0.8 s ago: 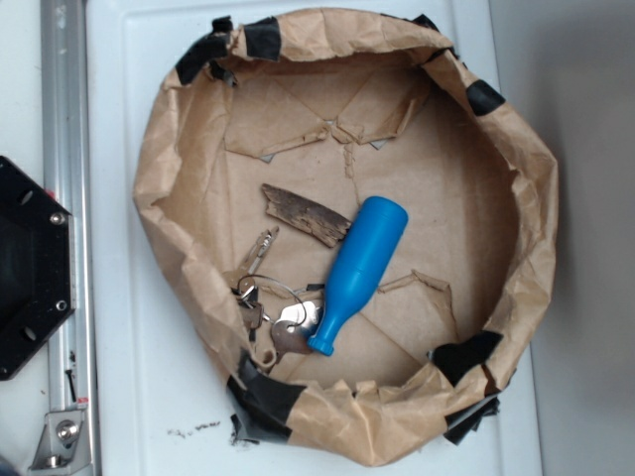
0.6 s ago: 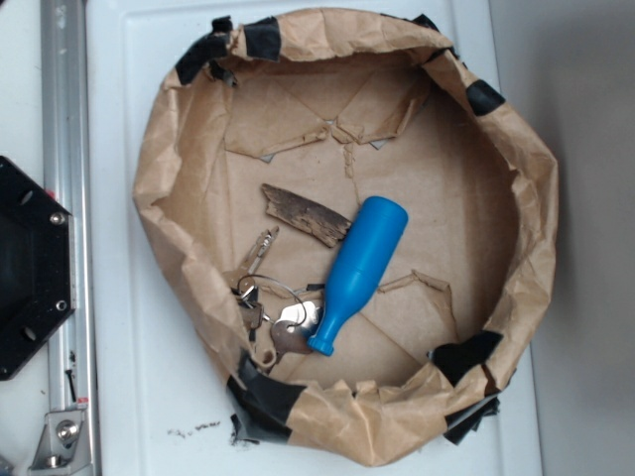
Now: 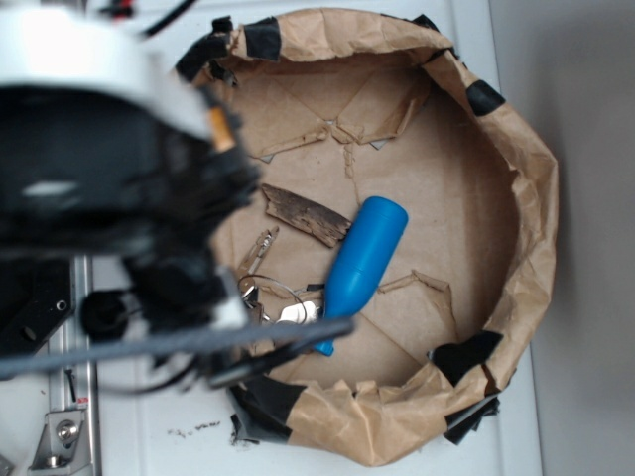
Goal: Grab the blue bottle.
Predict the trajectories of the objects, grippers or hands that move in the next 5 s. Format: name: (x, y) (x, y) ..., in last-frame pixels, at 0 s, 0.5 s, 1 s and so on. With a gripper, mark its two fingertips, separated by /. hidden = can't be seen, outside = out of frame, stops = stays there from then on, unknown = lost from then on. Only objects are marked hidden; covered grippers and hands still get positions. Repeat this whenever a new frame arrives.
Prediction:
blue plastic bottle: (361, 268) (361, 268) (376, 282) (384, 284) (404, 257) (418, 230) (432, 204) (446, 177) hidden hidden hidden
robot's right gripper: (151, 138)/(195, 267) (293, 141)/(351, 224) (355, 211)/(393, 294) (364, 249)/(400, 333) (345, 265)/(390, 346) (396, 179)/(433, 255) (384, 188)/(399, 224) (374, 153)/(372, 236) (424, 164)/(381, 259) stops

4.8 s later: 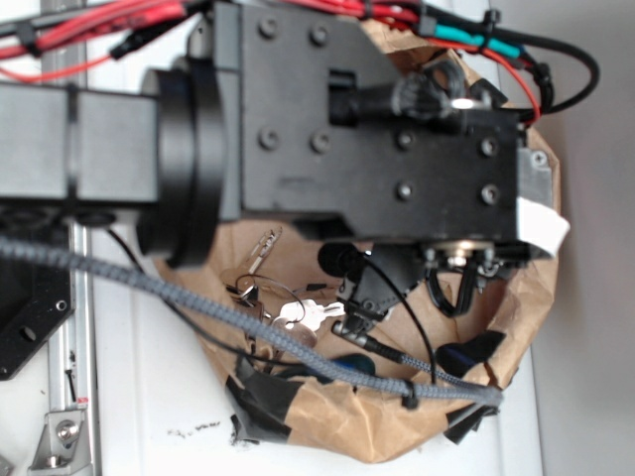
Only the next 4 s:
blue plastic bottle: hidden hidden hidden hidden (449, 172) (449, 172) (433, 175) (403, 193) (399, 226)
robot's right gripper: (426, 165)/(382, 260) (426, 165)/(382, 260) (426, 165)/(383, 260) (429, 107)/(381, 197) (425, 144)/(363, 212) (460, 154)/(387, 208) (497, 125)/(430, 181) (424, 159)/(364, 205) (425, 193)/(375, 261)

